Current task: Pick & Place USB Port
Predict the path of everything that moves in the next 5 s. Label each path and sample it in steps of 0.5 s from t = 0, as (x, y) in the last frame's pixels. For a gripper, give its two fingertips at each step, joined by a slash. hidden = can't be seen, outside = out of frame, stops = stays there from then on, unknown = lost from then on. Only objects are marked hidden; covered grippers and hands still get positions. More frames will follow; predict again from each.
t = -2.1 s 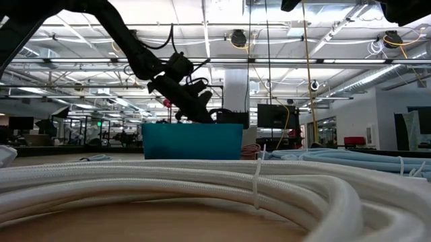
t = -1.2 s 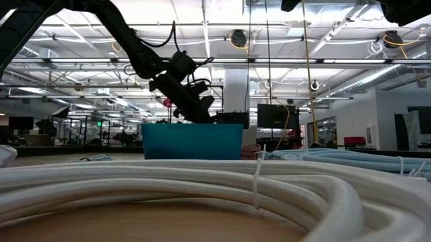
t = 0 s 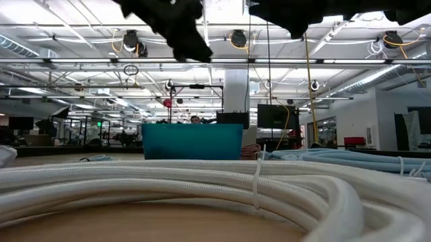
green USB cable: hidden hidden hidden hidden hidden hidden hidden hidden (275, 87) (236, 83) (211, 81)
robot's left gripper: (209, 61)/(210, 55) (166, 68)/(165, 66) (160, 76)/(165, 78) (159, 60)/(164, 61) (158, 54)/(162, 56) (158, 54)/(162, 56) (158, 54)/(162, 56) (157, 56)/(161, 58) (155, 61)/(160, 64) (154, 62)/(159, 65) (152, 64)/(156, 67)
robot's right gripper: outside/(249, 11) (267, 59)/(272, 61) (296, 102)/(304, 100) (345, 132)/(356, 128) (344, 142)/(356, 140) (343, 160)/(355, 160) (342, 159)/(343, 159) (320, 131)/(320, 131) (282, 79)/(282, 79) (246, 75)/(246, 75) (229, 85)/(229, 85)

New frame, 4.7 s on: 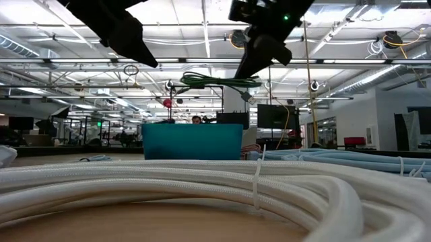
green USB cable: (221, 82) (204, 81) (195, 111) hidden hidden hidden hidden hidden hidden hidden hidden
robot's left gripper: (154, 62)/(158, 65) (152, 64)/(156, 67) (151, 64)/(156, 67) (151, 65)/(155, 68) (150, 65)/(154, 69) (149, 66)/(153, 69) (144, 70)/(149, 74) stops
robot's right gripper: (236, 81)/(236, 81) (220, 80)/(220, 80) (211, 110)/(211, 110) (209, 113)/(209, 113) (211, 116)/(211, 114) (212, 69)/(214, 67) (259, 4)/(262, 6) (285, 47)/(286, 47) (299, 94)/(299, 92) (320, 93)/(315, 94) (318, 69)/(309, 77)

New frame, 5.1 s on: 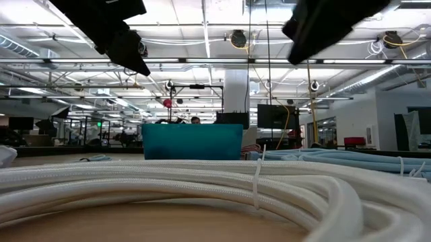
coiled white braided cable: (209, 200) (209, 200) (209, 200) (208, 200) (207, 200) (198, 200) (190, 199) (196, 166) (192, 100) (188, 55) (189, 49)
robot's left gripper: (145, 70)/(150, 74) (144, 66)/(148, 69) (144, 64)/(148, 68) (143, 61)/(146, 64) (142, 59)/(146, 63) (142, 59)/(145, 62) (141, 59)/(144, 62) (139, 49)/(145, 51) (114, 36)/(120, 35) (108, 15)/(102, 7) (136, 45)/(129, 26)
robot's right gripper: (301, 51)/(292, 61) (278, 82)/(265, 95) (280, 56)/(271, 86) (282, 19)/(282, 89) (311, 144)/(303, 172) (251, 163)/(257, 191) outside (235, 154)/(236, 154) (232, 38)/(232, 38) (200, 19)/(200, 19) (216, 24)/(216, 24)

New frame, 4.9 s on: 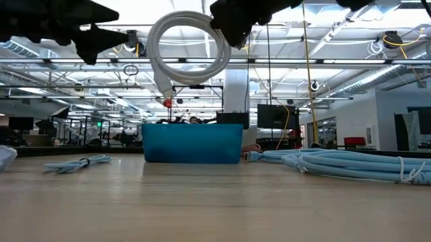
coiled white braided cable: (189, 50) (189, 44) (186, 45) (187, 45) (208, 69) (221, 95) (222, 114) (219, 120) (217, 123) stops
robot's left gripper: (130, 37)/(119, 16) (153, 44)/(151, 29) (163, 47)/(161, 31) (165, 43)/(166, 40) (196, 54)/(197, 52) (214, 107)/(215, 105) (211, 107)/(213, 106) (208, 113)/(209, 112) (205, 114)/(207, 113) (202, 113)/(209, 110) (203, 114)/(205, 113)
robot's right gripper: (214, 24)/(215, 24) (218, 30)/(218, 30) (214, 29)/(215, 29) outside outside outside outside stops

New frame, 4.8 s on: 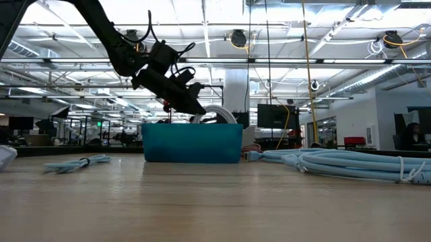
coiled light blue cable: (296, 156) (296, 156) (296, 156) (296, 156) (296, 156) (296, 156) (296, 156) (296, 156) (295, 156) (292, 156) (289, 144)
robot's left gripper: (203, 114)/(205, 113) (205, 113)/(207, 112) (205, 113)/(206, 112) (204, 113)/(208, 111) (204, 111)/(211, 108) (212, 108)/(212, 108) (232, 57)/(231, 57) (171, 19)/(171, 19) (156, 30)/(156, 30) (155, 32)/(155, 32) (155, 33)/(155, 33)
robot's right gripper: outside outside outside outside outside outside (253, 34)/(261, 29) (276, 73)/(281, 72) (295, 126)/(300, 125) (314, 141)/(321, 141) (308, 164)/(315, 163)

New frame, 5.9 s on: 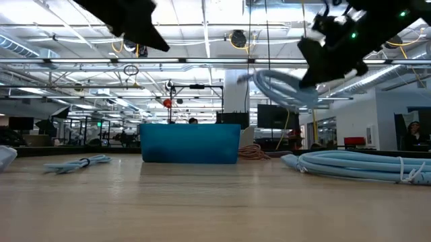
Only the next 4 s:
coiled light blue cable: (283, 89) (251, 69) (244, 75) (241, 61) (229, 66) (216, 70) (212, 79) (221, 93) (226, 98)
robot's left gripper: (169, 48)/(170, 48) (198, 36)/(198, 34) (205, 30)/(205, 15) (214, 45)/(217, 32) (221, 53)/(222, 51) (205, 60)/(206, 59) (204, 60)/(204, 59) (213, 96)/(213, 95) (216, 89)/(216, 88)
robot's right gripper: (300, 83)/(300, 83) (269, 52)/(269, 52) (261, 52)/(261, 51) (259, 41)/(260, 41) (253, 37)/(254, 36) outside outside outside outside

